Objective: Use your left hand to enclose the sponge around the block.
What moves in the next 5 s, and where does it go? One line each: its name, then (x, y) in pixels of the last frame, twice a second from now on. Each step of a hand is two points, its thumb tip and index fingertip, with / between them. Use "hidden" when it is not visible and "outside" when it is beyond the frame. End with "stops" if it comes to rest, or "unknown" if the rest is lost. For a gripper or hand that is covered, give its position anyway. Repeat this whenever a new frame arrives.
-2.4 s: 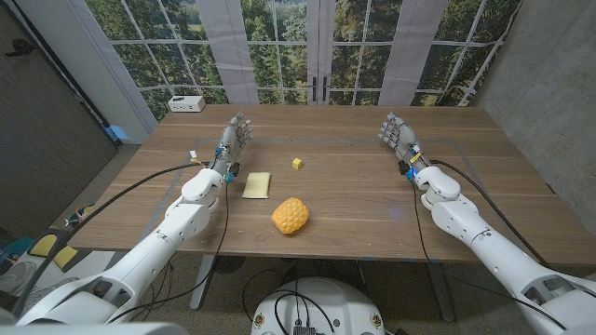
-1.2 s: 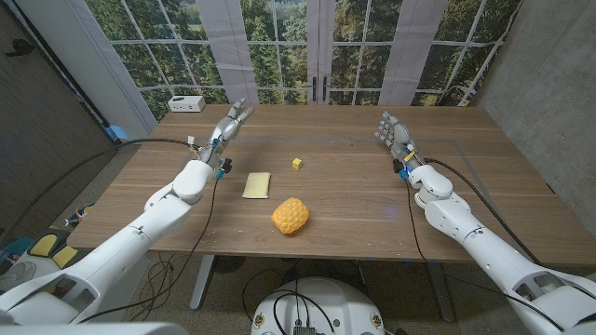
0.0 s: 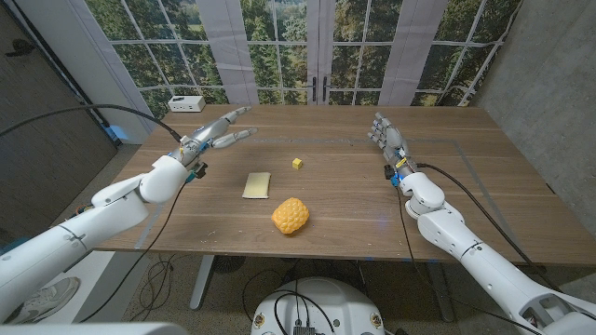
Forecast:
left robot hand: (256, 130)/(250, 108) (257, 142)/(252, 118) (252, 155)/(253, 122) (253, 168)/(254, 130) (255, 175)/(255, 139) (257, 182)/(255, 148) (257, 187)/(256, 155) (259, 192)/(258, 160) (257, 196)/(257, 165) (258, 199)/(259, 170) (258, 195)/(259, 172)
right robot hand: (379, 114)/(375, 118) (375, 114)/(372, 121) (374, 116)/(372, 123) (375, 118)/(372, 125) (377, 119)/(373, 126) (380, 121)/(375, 127) (380, 122)/(375, 128) (381, 123)/(376, 131) (383, 126)/(378, 133) stops

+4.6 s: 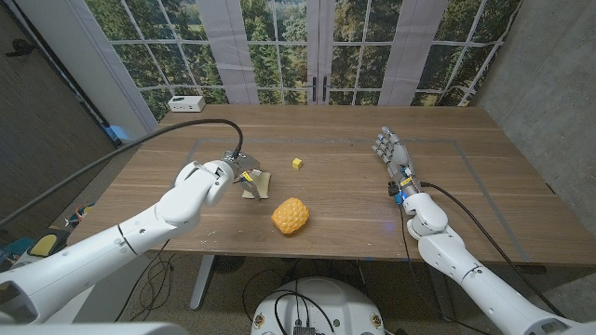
pale yellow flat sponge: (257, 185) (257, 183) (257, 181) (257, 180) (260, 159) (265, 143) (274, 139) (284, 139) (293, 139) (297, 145) (297, 152)
left robot hand: (259, 199)/(259, 171) (258, 194)/(259, 172) (258, 190)/(259, 172) (257, 185)/(259, 173) (259, 166)/(263, 151) (264, 150)/(268, 135) (272, 146)/(277, 132) (281, 146)/(287, 132) (291, 145)/(296, 131) (293, 151)/(299, 138) (293, 157)/(299, 144)

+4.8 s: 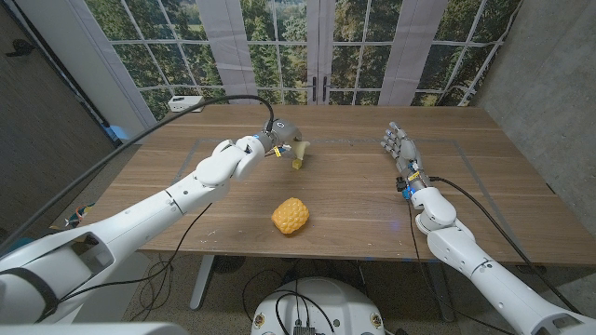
pale yellow flat sponge: (297, 149) (297, 156) (299, 159) (301, 162) (304, 163) (306, 163) (306, 163) (305, 164) (302, 163) (300, 163) (296, 162)
left robot hand: (293, 154)/(300, 141) (293, 161)/(299, 149) (293, 166)/(301, 151) (293, 169)/(303, 151) (294, 166)/(303, 143) (301, 157)/(304, 132) (308, 154)/(308, 133) (309, 158)/(309, 140) (308, 164)/(307, 146) (307, 170)/(304, 152) (302, 170)/(298, 153)

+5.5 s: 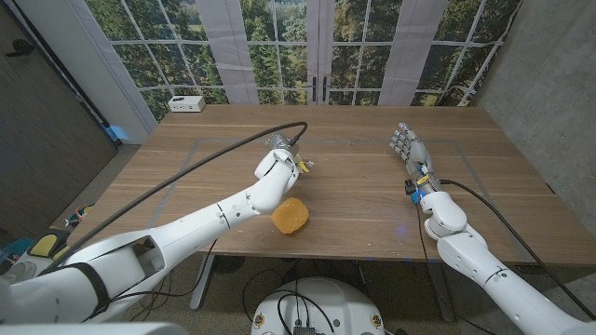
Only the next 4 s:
pale yellow flat sponge: (292, 162) (289, 163) (284, 164) (281, 163) (286, 155) (287, 147) (287, 139) (285, 132) (282, 126)
left robot hand: (296, 170)/(292, 154) (291, 170)/(288, 156) (287, 170)/(285, 157) (283, 169)/(284, 157) (282, 161)/(284, 148) (282, 152)/(283, 139) (283, 145)/(283, 131) (282, 140)/(281, 126) (280, 134)/(278, 121)

